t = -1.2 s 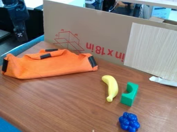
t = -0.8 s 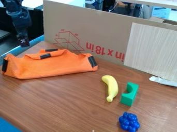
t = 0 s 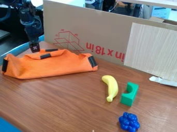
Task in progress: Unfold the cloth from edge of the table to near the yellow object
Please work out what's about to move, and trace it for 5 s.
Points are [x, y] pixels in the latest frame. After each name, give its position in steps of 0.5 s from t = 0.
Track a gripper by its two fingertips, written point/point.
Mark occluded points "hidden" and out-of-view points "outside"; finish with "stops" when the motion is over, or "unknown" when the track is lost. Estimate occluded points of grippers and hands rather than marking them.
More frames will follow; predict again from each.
orange cloth: [49, 65] [49, 65] [49, 65] [49, 65] [49, 65] [48, 65] [46, 65] [45, 68] [45, 72] [46, 77] [47, 80]
black robot gripper: [35, 51]/[36, 52] [41, 55]/[42, 53] [45, 59]/[45, 55] [48, 61]/[48, 56] [47, 60]/[47, 56] [46, 59]/[45, 55] [44, 58]/[44, 54] [36, 77]/[41, 69] [29, 93]/[37, 83] [23, 105]/[34, 95] [22, 113]/[34, 104]

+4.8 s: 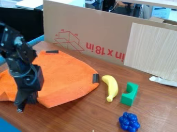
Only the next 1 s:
orange cloth: [47, 79] [48, 81] [46, 88]
black robot gripper: [20, 112]/[32, 103] [26, 114]/[36, 107] [26, 112]/[33, 112]

